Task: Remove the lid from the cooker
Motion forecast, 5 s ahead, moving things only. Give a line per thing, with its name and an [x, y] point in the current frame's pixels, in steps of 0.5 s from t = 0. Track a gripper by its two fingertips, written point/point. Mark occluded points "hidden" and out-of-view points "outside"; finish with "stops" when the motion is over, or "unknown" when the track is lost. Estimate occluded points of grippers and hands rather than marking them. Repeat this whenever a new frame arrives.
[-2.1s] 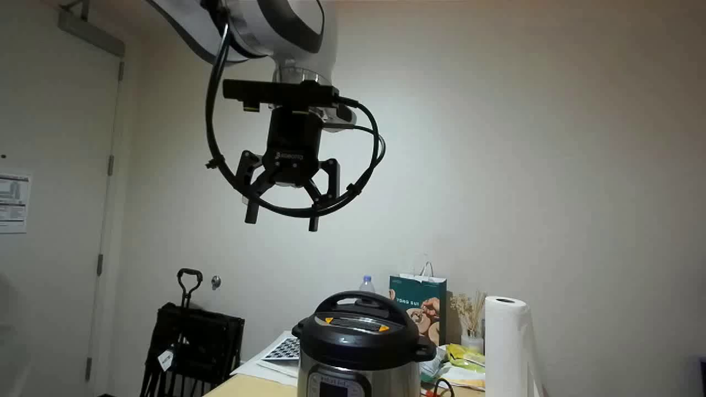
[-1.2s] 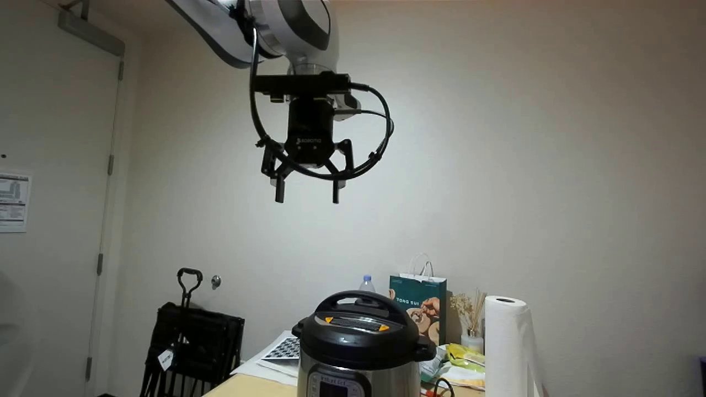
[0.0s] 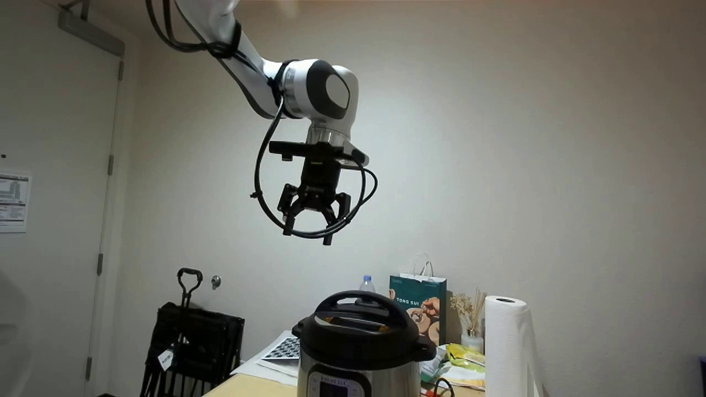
gripper: [325, 245]/[289, 236] [328, 249]/[297, 241] [338, 273]/[314, 264] [331, 275]/[316, 268] [333, 288]/[325, 281] [345, 300]/[341, 293] [354, 305]/[350, 300] [355, 311]/[351, 309] [359, 321]/[358, 321] stops

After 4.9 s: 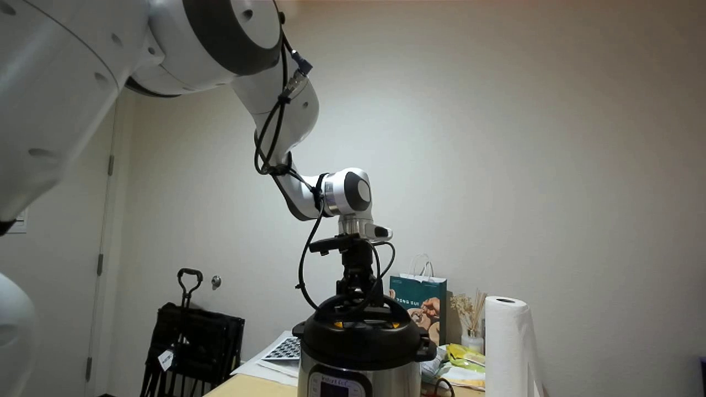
gripper: [360, 322]/[360, 322] [362, 322]/[362, 322] [363, 322]/[363, 322] [365, 322]/[365, 322] [371, 321]/[362, 321] [377, 298]/[355, 298] [369, 255]/[346, 255] [363, 249]/[344, 248] [363, 249]/[344, 248] [364, 250]/[344, 249] [369, 288]/[349, 286]

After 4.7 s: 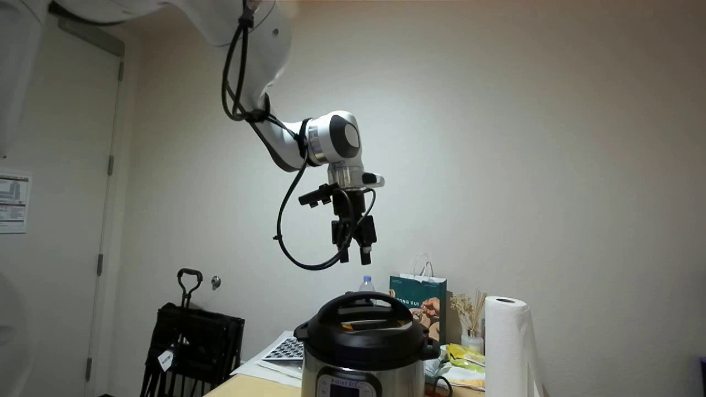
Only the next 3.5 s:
gripper: [366, 264]/[346, 262] [371, 300]/[351, 298] [367, 305]/[354, 303] [363, 305]/[355, 303] [363, 300]/[355, 298] [355, 264]/[346, 262] [354, 260]/[341, 257] [354, 260]/[341, 257]

